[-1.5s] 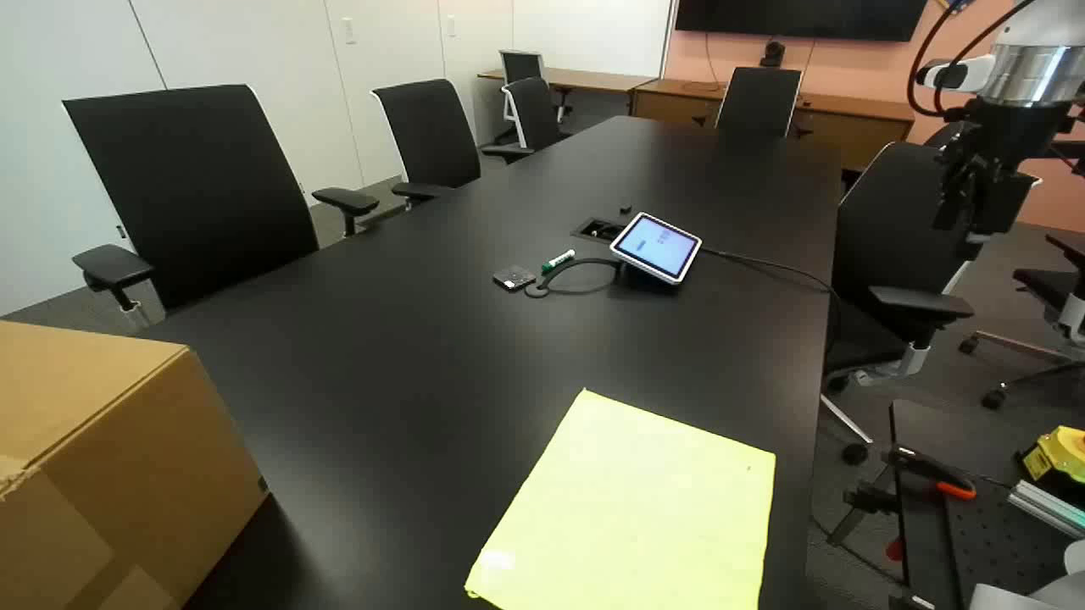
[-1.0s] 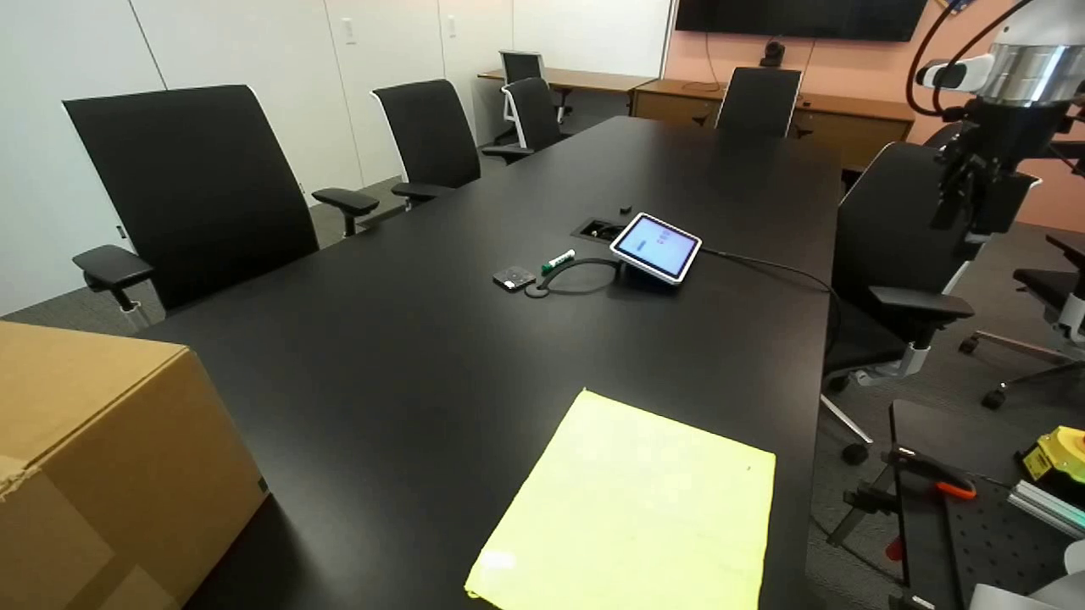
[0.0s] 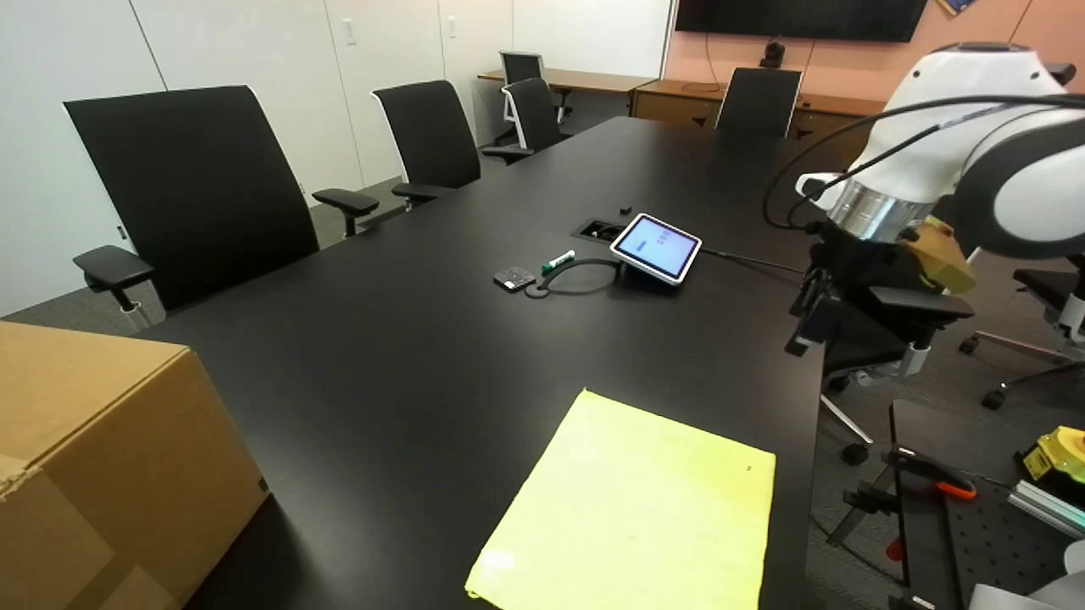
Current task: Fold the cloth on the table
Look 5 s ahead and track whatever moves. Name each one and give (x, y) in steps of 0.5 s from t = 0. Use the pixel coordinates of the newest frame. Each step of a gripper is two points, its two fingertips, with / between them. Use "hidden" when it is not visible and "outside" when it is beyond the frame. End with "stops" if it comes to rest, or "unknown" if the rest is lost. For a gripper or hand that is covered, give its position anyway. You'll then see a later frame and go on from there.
yellow cloth: (639, 522) (639, 522) (639, 522) (639, 522) (639, 522) (639, 522) (637, 522) (636, 520) (629, 518) (615, 513) (612, 510)
gripper: (795, 314)/(793, 350) (785, 374)/(774, 410) (782, 402)/(767, 438) (766, 431)/(750, 468) (766, 447)/(752, 486) (764, 449)/(753, 488) (755, 456)/(748, 482) (745, 467)/(744, 471) (728, 448)/(726, 453) (698, 416)/(698, 419) (669, 397)/(668, 400)

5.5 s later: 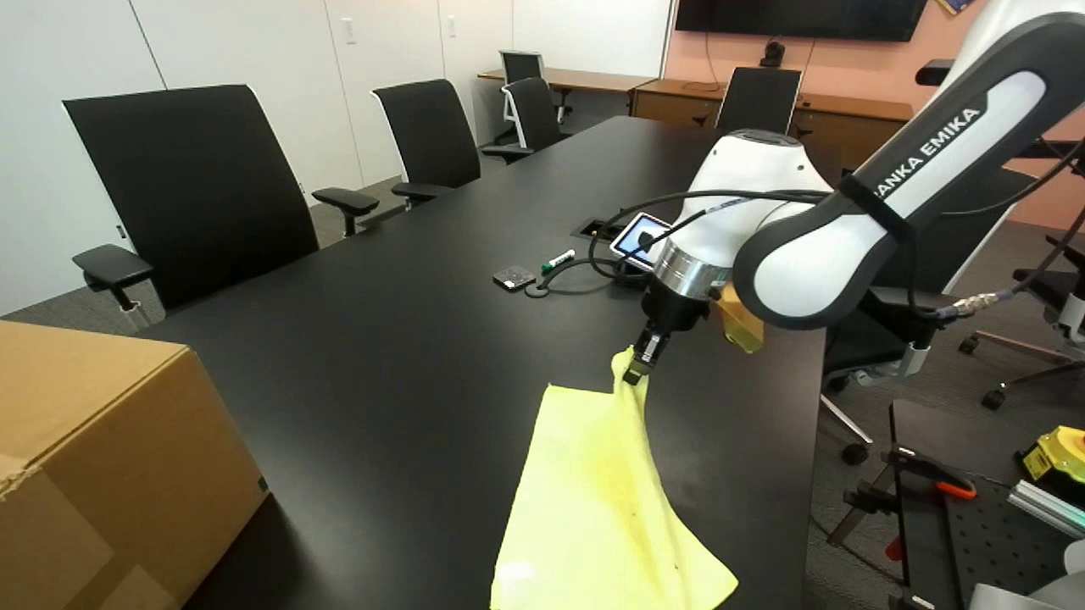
gripper: (630, 377)/(629, 380) (586, 372)/(585, 374) (553, 371)/(547, 382) (583, 368)/(571, 402) (680, 421)/(678, 469) (725, 476)/(733, 537) (717, 484)/(723, 547) (700, 501)/(705, 568) (685, 522)/(690, 593) (687, 537)/(691, 607) (679, 531)/(680, 598)

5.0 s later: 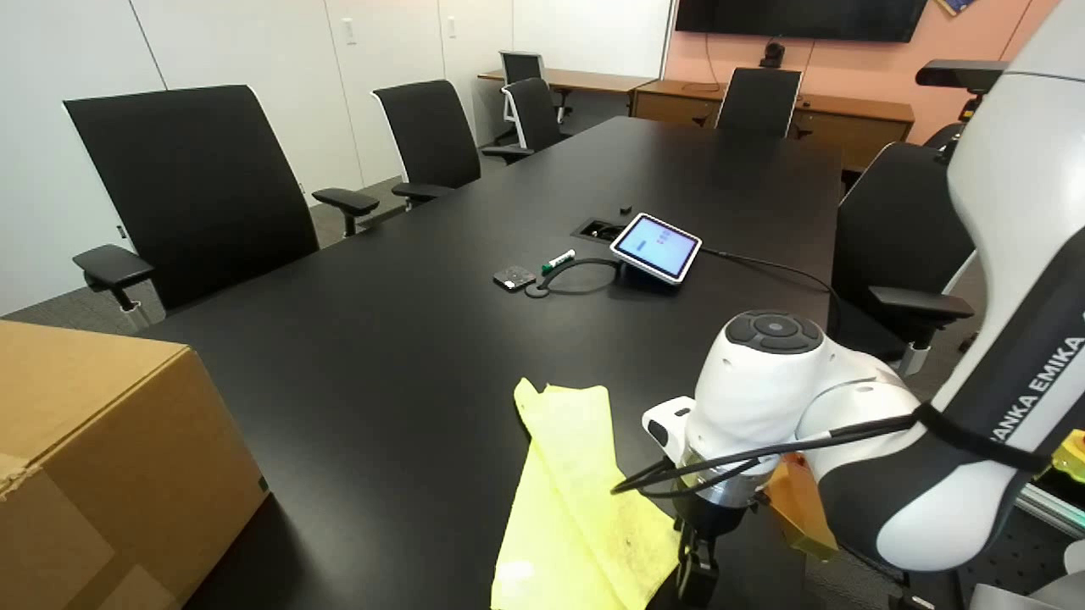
yellow cloth: (580, 515) (578, 515) (576, 515) (575, 515) (572, 515) (570, 514) (567, 514) (563, 518) (554, 525) (546, 530) (546, 530)
gripper: (679, 531)/(680, 598) (672, 519)/(672, 582) (669, 510)/(667, 571) (662, 523)/(661, 556) (665, 537)/(665, 541) (665, 538)/(666, 545) (628, 529)/(628, 534) (584, 548)/(584, 553) (542, 569)/(542, 575) (510, 572)/outside (485, 529)/outside

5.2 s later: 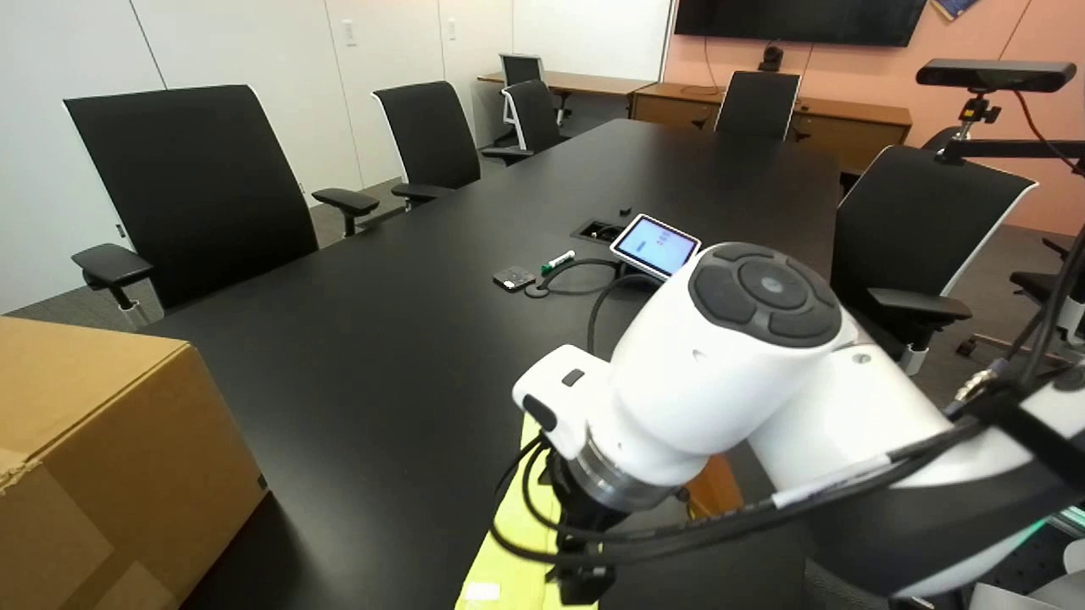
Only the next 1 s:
gripper: (542, 487)/(551, 577) (723, 420)/(737, 488) (832, 393)/(849, 448)

